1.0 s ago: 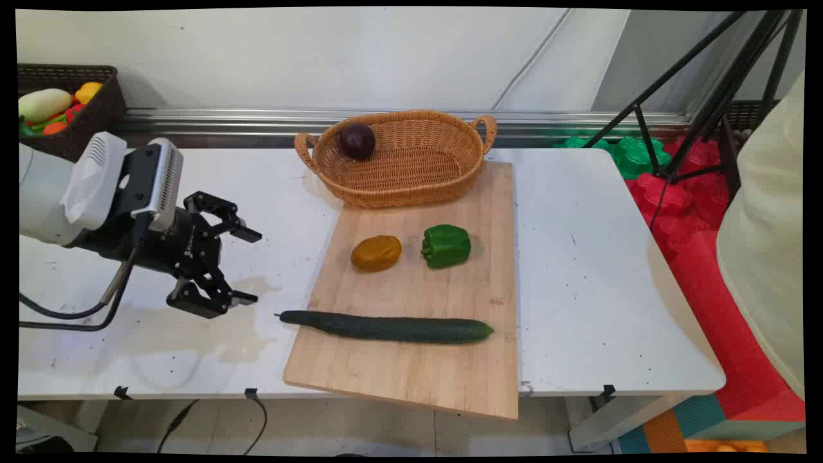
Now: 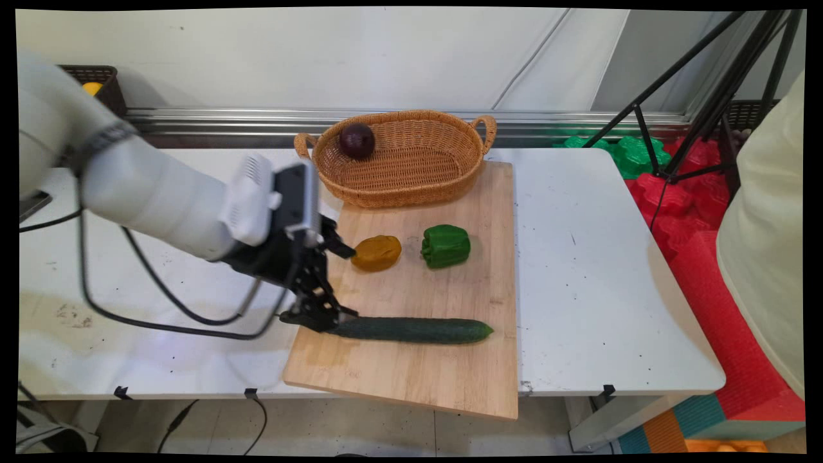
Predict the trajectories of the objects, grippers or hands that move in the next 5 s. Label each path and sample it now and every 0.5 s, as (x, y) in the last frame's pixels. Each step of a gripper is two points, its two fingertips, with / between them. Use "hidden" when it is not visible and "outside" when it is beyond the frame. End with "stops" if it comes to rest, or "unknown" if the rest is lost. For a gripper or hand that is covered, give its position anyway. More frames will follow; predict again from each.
long dark green cucumber: (388, 329) (388, 329) (388, 329) (389, 321) (396, 310) (416, 231) (427, 151) (418, 117) (407, 91) (394, 102) (376, 130)
robot gripper: (355, 253)/(356, 315) (382, 279)/(384, 337) (390, 297)/(392, 350) (390, 308)/(392, 335) (401, 298)/(404, 324) (418, 221)/(424, 245) (429, 142)/(438, 162) (418, 108)/(429, 126) (405, 82)/(417, 98) (395, 91)/(407, 108) (382, 118)/(393, 132)

